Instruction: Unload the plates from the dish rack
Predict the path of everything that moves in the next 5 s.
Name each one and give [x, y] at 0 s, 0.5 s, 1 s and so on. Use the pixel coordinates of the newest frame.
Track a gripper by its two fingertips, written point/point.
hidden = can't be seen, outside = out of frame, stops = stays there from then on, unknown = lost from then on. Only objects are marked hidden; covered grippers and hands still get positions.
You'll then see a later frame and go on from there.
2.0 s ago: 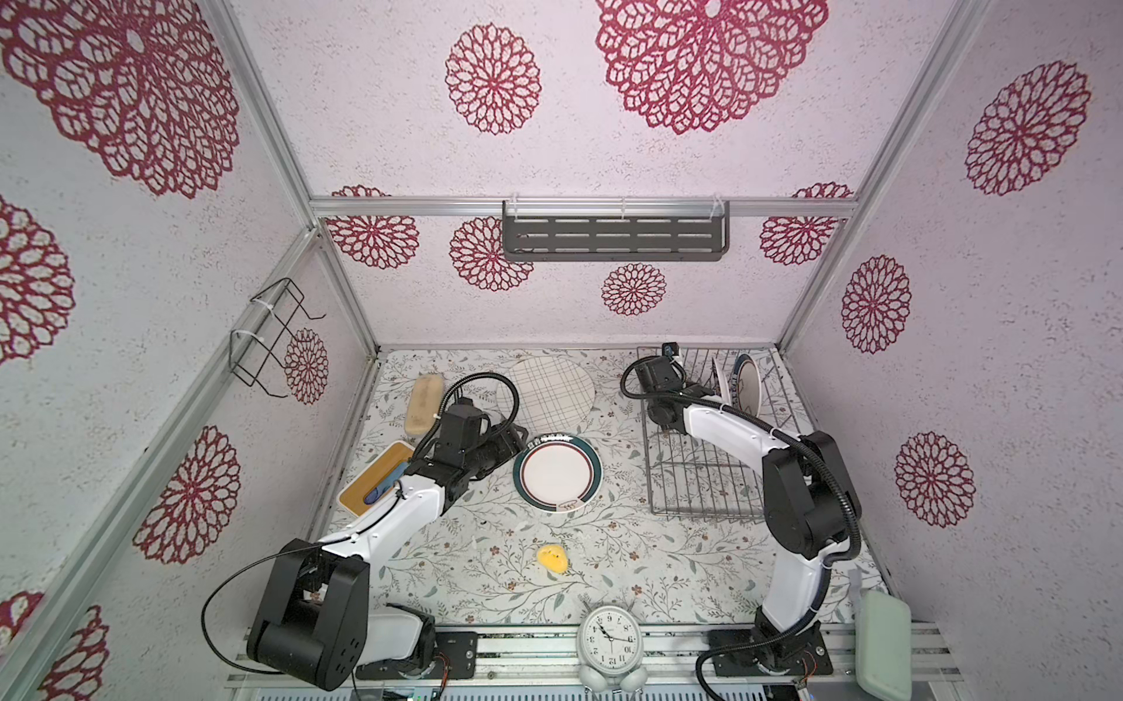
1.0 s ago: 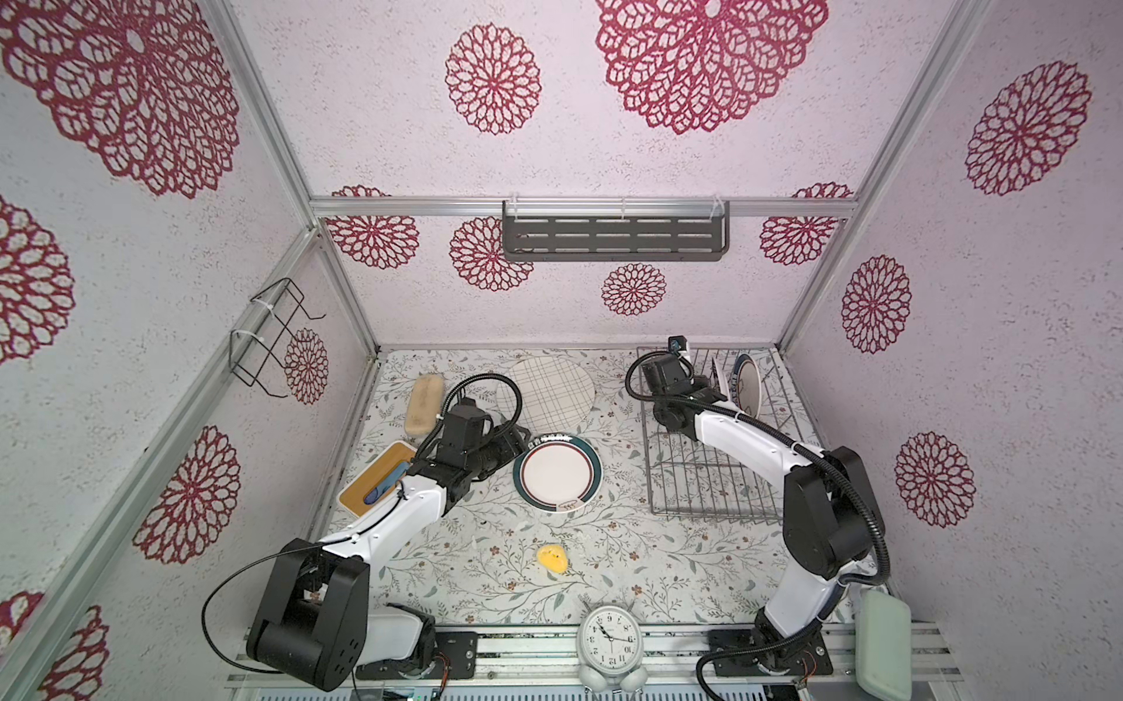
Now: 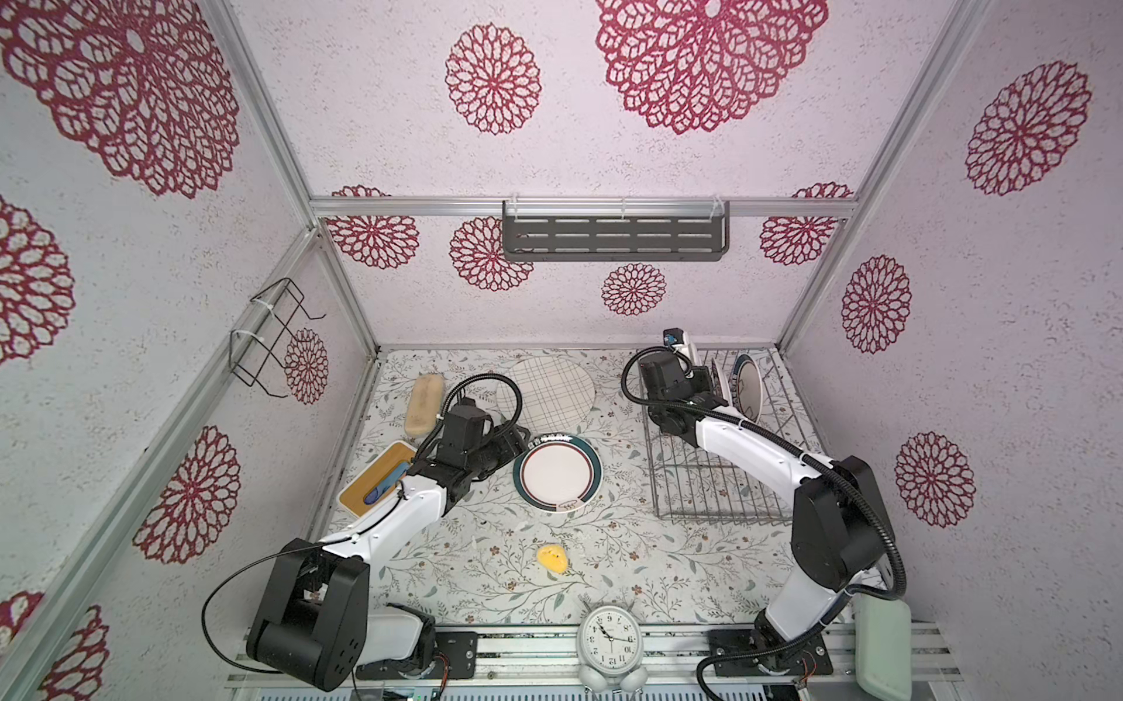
white plate with green and red rim: [690, 375] [690, 368] [681, 357] [669, 351] [634, 385] [619, 383] [627, 369] stops
robot's left gripper: [507, 449]/[529, 433] [507, 449]/[529, 433] [508, 448]/[530, 432] [517, 435]/[538, 419] [528, 422]/[547, 407] [541, 420]/[560, 404] [561, 406]/[578, 391] [583, 400]/[598, 388] [598, 399]/[606, 391] stops
robot's right gripper: [694, 371]/[699, 371] [695, 365]/[699, 364] [694, 355]/[698, 355] [702, 352]/[707, 352] [673, 388]/[677, 389] [657, 392]/[660, 394] [666, 389]/[667, 391] [662, 388]/[663, 391] [663, 391]/[664, 394] [662, 391]/[664, 393] [654, 381]/[663, 401]

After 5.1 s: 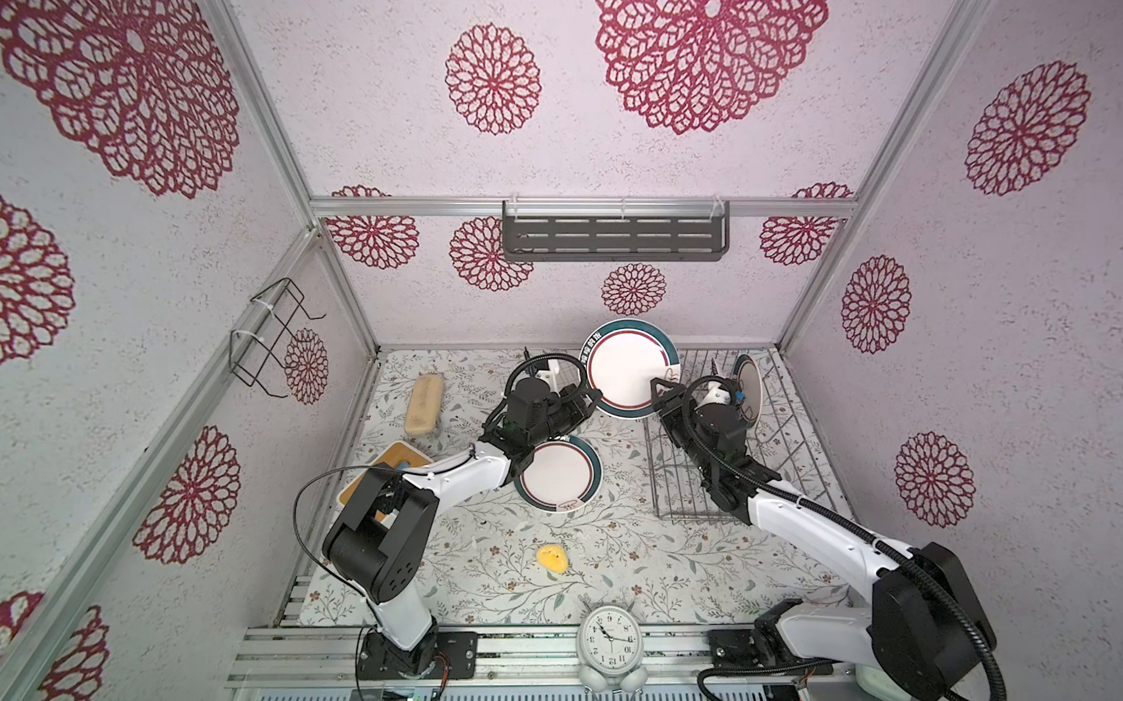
white plate with green and red rim: [630, 368] [592, 381] [571, 414] [566, 436] [565, 452] [563, 458] [560, 463] stops
robot's left gripper: [598, 393]/[600, 392] [556, 400]/[558, 398] [535, 435]/[537, 433] [535, 459]/[538, 457] [535, 470]/[537, 468] [534, 479]/[535, 477] [531, 483]/[533, 481] [530, 483]/[533, 480] [529, 485]/[533, 479] [524, 478]/[534, 469] [517, 484]/[533, 471]
robot's right gripper: [654, 380]/[664, 401] [658, 388]/[673, 406] [646, 406]/[667, 419] [644, 415]/[665, 427] [639, 418]/[661, 430] stops

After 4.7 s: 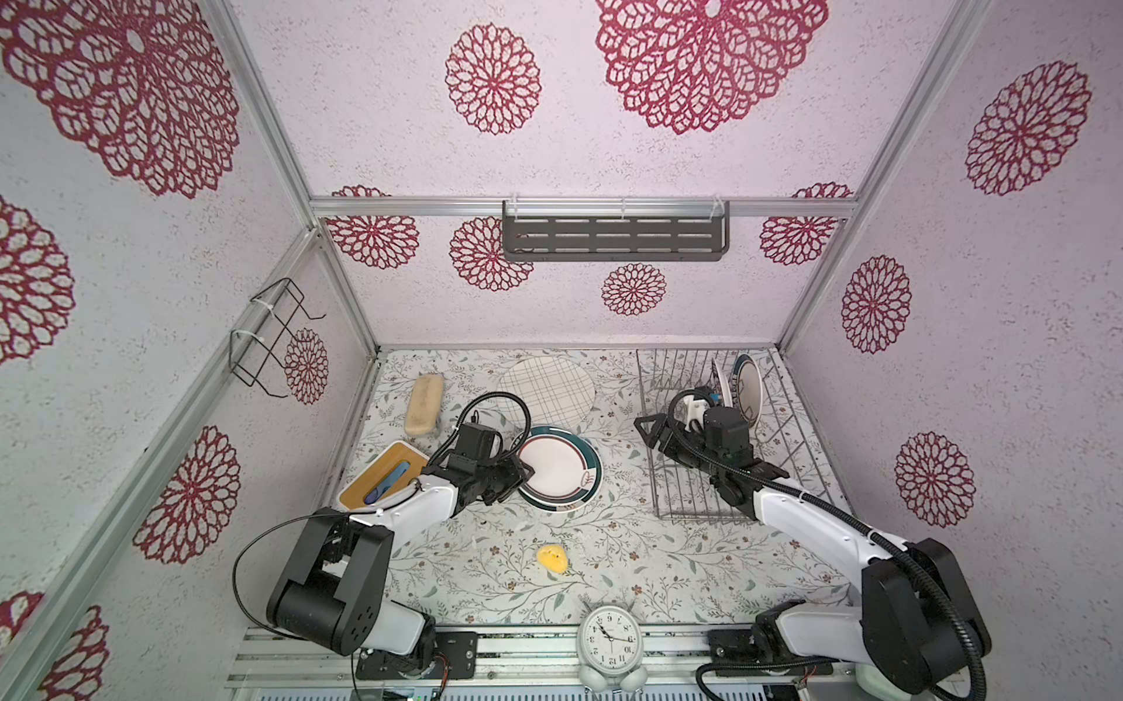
robot's left gripper: [521, 482]/[533, 471] [513, 477]/[533, 463] [506, 483]/[533, 467] [511, 478]/[540, 464] [519, 453]/[548, 441] stops
robot's right gripper: [636, 422]/[658, 435] [635, 419]/[658, 432] [635, 416]/[659, 429] [639, 419]/[665, 430] [682, 385]/[727, 390] [701, 390]/[737, 388] [715, 388]/[742, 386] [725, 393]/[743, 391] [725, 395]/[737, 394] stops

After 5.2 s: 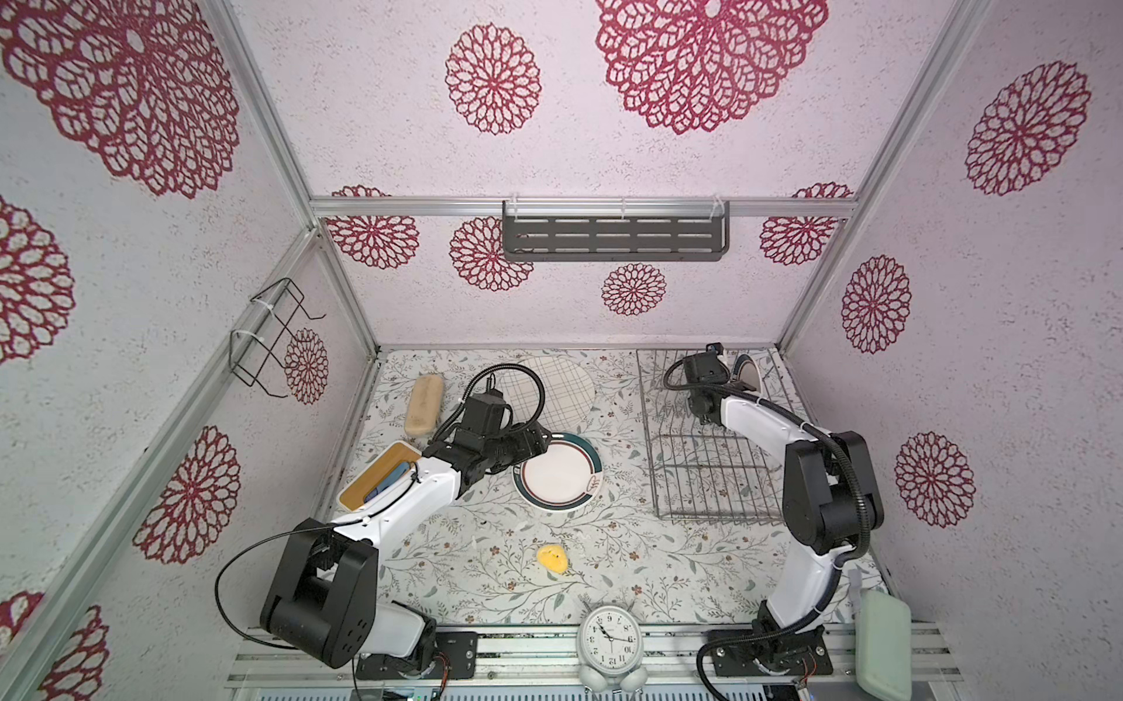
white plate with lettered green rim: [719, 387] [720, 386] [724, 381] [731, 371] [723, 365] [687, 370] [661, 373] [651, 373] [645, 376] stops
robot's left gripper: [523, 449]/[551, 436] [523, 449]/[551, 436] [523, 450]/[551, 436] [523, 451]/[551, 438] [523, 451]/[551, 437] [524, 449]/[552, 435] [525, 446]/[553, 432] [547, 423]/[571, 409] [578, 405]/[600, 393] [594, 397]/[606, 390] [602, 397]/[607, 394]
robot's right gripper: [728, 396]/[734, 395] [730, 394]/[735, 393] [733, 390]/[737, 390] [737, 378]/[742, 377] [753, 363]/[759, 363] [719, 374]/[723, 375] [669, 393]/[672, 394] [665, 391]/[666, 392] [662, 393]/[663, 395] stops

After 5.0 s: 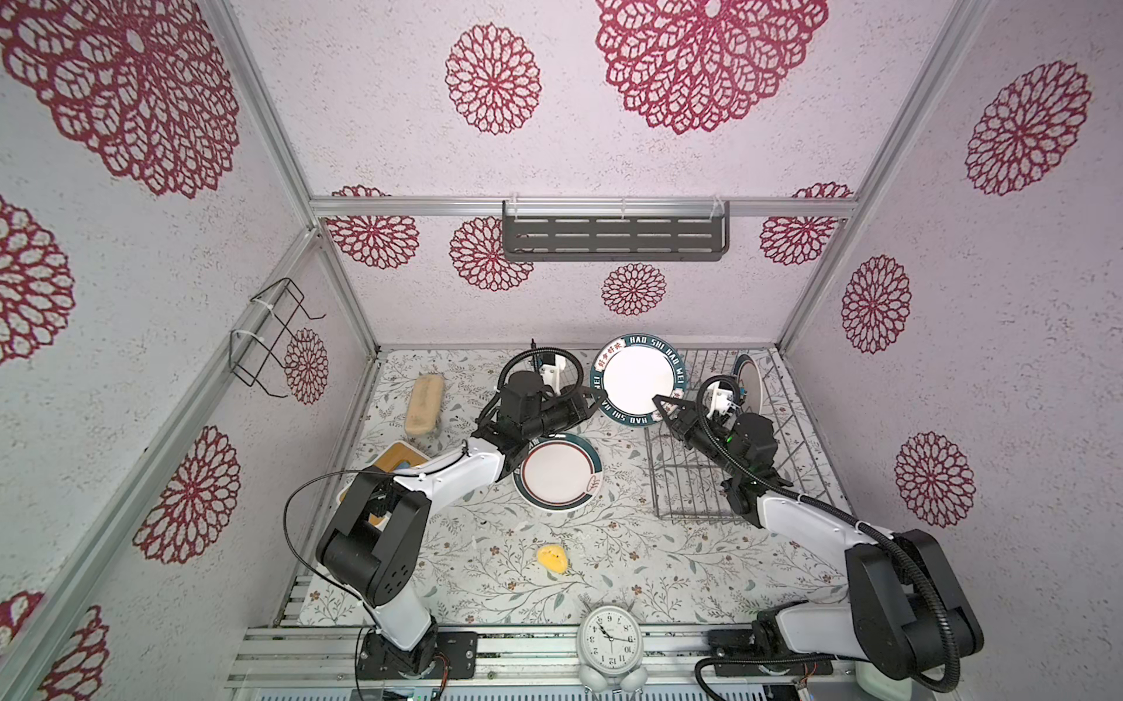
white plate with lettered green rim: [639, 380] [635, 382] [605, 384] [574, 415] [567, 438] [561, 454] [560, 461] stops
robot's left gripper: [602, 397]/[607, 394] [601, 397]/[602, 396] [572, 400]/[573, 398] [544, 429]/[546, 427] [538, 447]/[540, 446] [534, 463]/[536, 462] [534, 470]/[536, 469] [532, 473]/[534, 472] [530, 475]/[534, 472] [522, 481]/[534, 473] [516, 479]/[534, 467]
robot's right gripper: [655, 398]/[656, 399] [652, 394]/[657, 403] [652, 394]/[661, 405] [653, 397]/[666, 409] [654, 400]/[668, 413] [654, 400]/[669, 413] [654, 400]/[669, 413] [653, 401]/[668, 414] [648, 408]/[663, 421] stops

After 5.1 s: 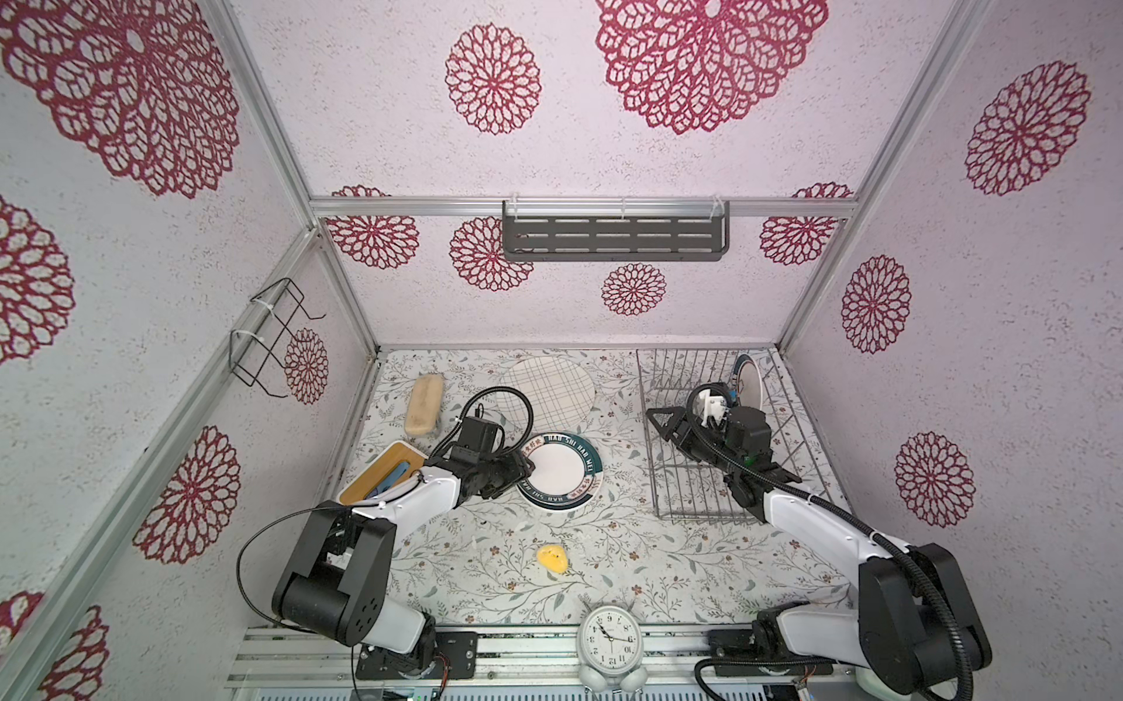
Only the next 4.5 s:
robot's left gripper: [515, 479]/[534, 467] [515, 477]/[536, 463] [520, 460]/[541, 447] [527, 458]/[547, 445] stops
robot's right gripper: [648, 412]/[663, 426] [648, 416]/[665, 429] [672, 406]/[705, 416] [719, 396]/[756, 398] [760, 392]/[788, 393] [757, 397]/[778, 398] [760, 399]/[771, 400] [759, 401]/[766, 401] stops

